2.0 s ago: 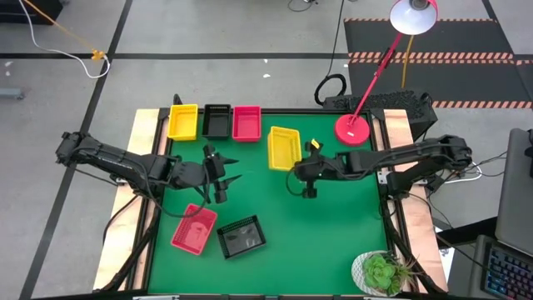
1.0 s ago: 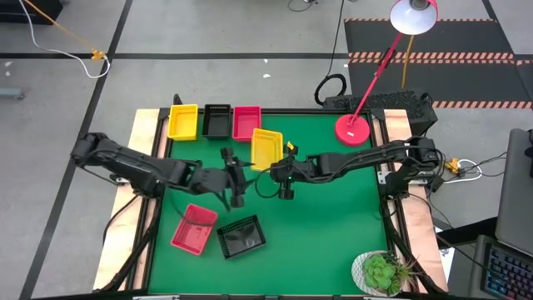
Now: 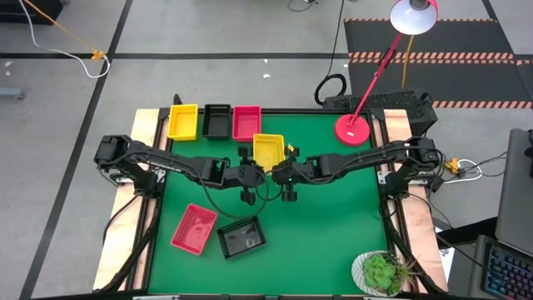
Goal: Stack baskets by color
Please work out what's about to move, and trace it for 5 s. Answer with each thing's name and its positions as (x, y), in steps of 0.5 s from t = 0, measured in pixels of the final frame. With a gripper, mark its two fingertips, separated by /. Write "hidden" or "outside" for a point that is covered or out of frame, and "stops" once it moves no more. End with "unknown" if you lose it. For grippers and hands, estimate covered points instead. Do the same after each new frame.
yellow basket: (268, 153) (268, 152) (265, 151) (259, 150) (253, 149) (227, 136) (200, 118) (194, 116) (188, 114) (183, 113) (182, 114)
robot's left gripper: (263, 168)/(263, 174) (266, 167)/(267, 178) (269, 169)/(269, 172) (267, 170)/(267, 171) (259, 169)/(259, 170) (227, 160)/(227, 161) (205, 140)/(205, 141) (196, 135)/(196, 136) (187, 133)/(187, 134) stops
robot's right gripper: (276, 173)/(276, 173) (273, 172)/(273, 172) (273, 172)/(273, 172) (274, 179)/(275, 170) (292, 186)/(294, 171) (305, 196)/(304, 181) (308, 193)/(308, 179) (303, 188)/(303, 174) (301, 182)/(302, 168) stops

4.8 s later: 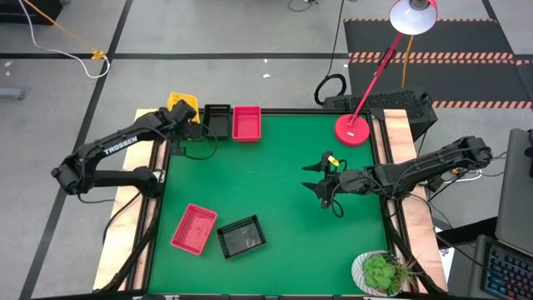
robot's left gripper: (187, 130)/(187, 131) (186, 131)/(186, 132) (182, 125)/(181, 132) (190, 125)/(191, 131) (198, 135)/(199, 138) (211, 154)/(211, 154) (211, 194)/(211, 194) (221, 235)/(219, 239) (226, 245)/(223, 250) (222, 246)/(216, 253) (227, 245)/(219, 251)
robot's right gripper: (302, 182)/(302, 168) (302, 182)/(302, 168) (302, 182)/(302, 168) (302, 182)/(302, 168) (301, 182)/(302, 168) (298, 181)/(300, 166) (297, 187)/(299, 171) (298, 191)/(299, 176) (300, 198)/(300, 182) stops

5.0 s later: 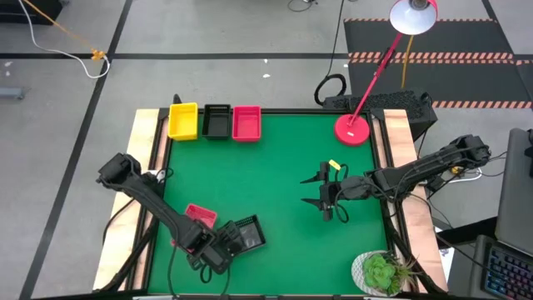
black basket: (242, 237) (242, 237) (245, 231) (249, 222) (254, 207) (252, 171) (240, 141) (226, 113) (213, 103) stops
robot's left gripper: (227, 245)/(219, 251) (225, 247)/(222, 250) (228, 244)/(227, 245) (234, 240)/(233, 241) (241, 225)/(241, 226) (243, 191)/(243, 192) (240, 154)/(240, 155) (227, 132)/(227, 132) (216, 120)/(217, 121) stops

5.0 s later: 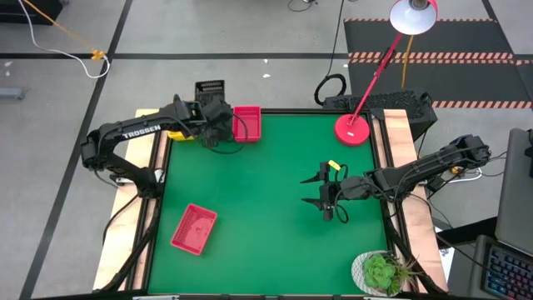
black basket: (211, 101) (213, 107) (214, 110) (215, 112) (215, 116) (217, 121) stops
robot's left gripper: (214, 117)/(214, 117) (216, 122)/(216, 122) (216, 128)/(216, 129) (217, 129)/(217, 130) (216, 125)/(217, 131) (218, 126)/(219, 134) (218, 127)/(218, 128) (215, 132)/(215, 132) (218, 133)/(218, 133) (223, 180)/(224, 181) (202, 237)/(202, 240)

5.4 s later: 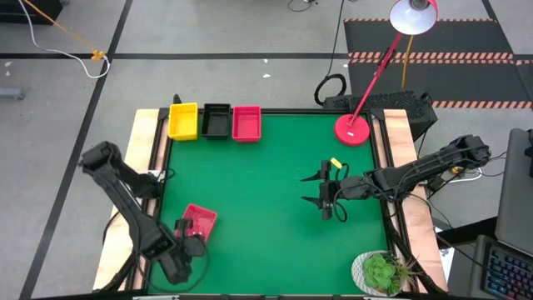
pink basket: (194, 229) (194, 229) (196, 224) (220, 204) (244, 184) (257, 153) (266, 136) (273, 137) (277, 137) (277, 139) (283, 147)
robot's left gripper: (194, 252)/(193, 255) (186, 242)/(185, 257) (188, 243)/(187, 245) (204, 228)/(203, 229) (231, 201)/(231, 202) (249, 172)/(249, 173) (263, 156)/(263, 157) (267, 158)/(267, 158) (271, 154)/(271, 155) (268, 155)/(268, 156) (274, 164)/(274, 165)
robot's right gripper: (300, 196)/(301, 181) (301, 196)/(301, 181) (301, 196)/(301, 181) (300, 196)/(300, 181) (299, 200)/(299, 184) (299, 186)/(303, 169) (282, 179)/(287, 165) (281, 173)/(285, 160) (287, 167)/(289, 156) (296, 164)/(294, 154) (296, 160)/(294, 149)

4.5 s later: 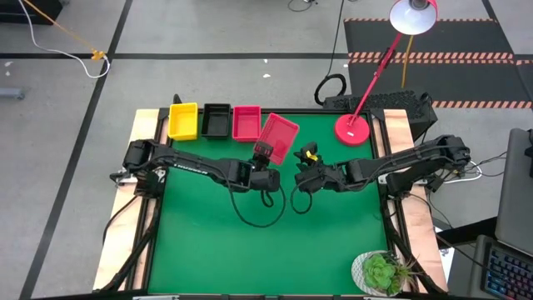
pink basket: (277, 139) (283, 147) (288, 148) (288, 148) (288, 148) (289, 147) (297, 139) (306, 132) (308, 132) (311, 132) (313, 132)
robot's left gripper: (268, 155)/(268, 156) (274, 164)/(274, 165) (275, 164)/(275, 164) (273, 149)/(272, 156) (266, 147)/(269, 156) (272, 153)/(275, 162) (281, 138)/(290, 153) (292, 118)/(301, 131) (300, 116)/(312, 133) (298, 116)/(307, 127) (294, 114)/(304, 126)
robot's right gripper: (296, 164)/(294, 154) (296, 160)/(294, 149) (298, 158)/(298, 157) (302, 159)/(302, 159) (295, 160)/(296, 159) (289, 158)/(289, 158) (296, 153)/(296, 153) (304, 146)/(304, 146) stops

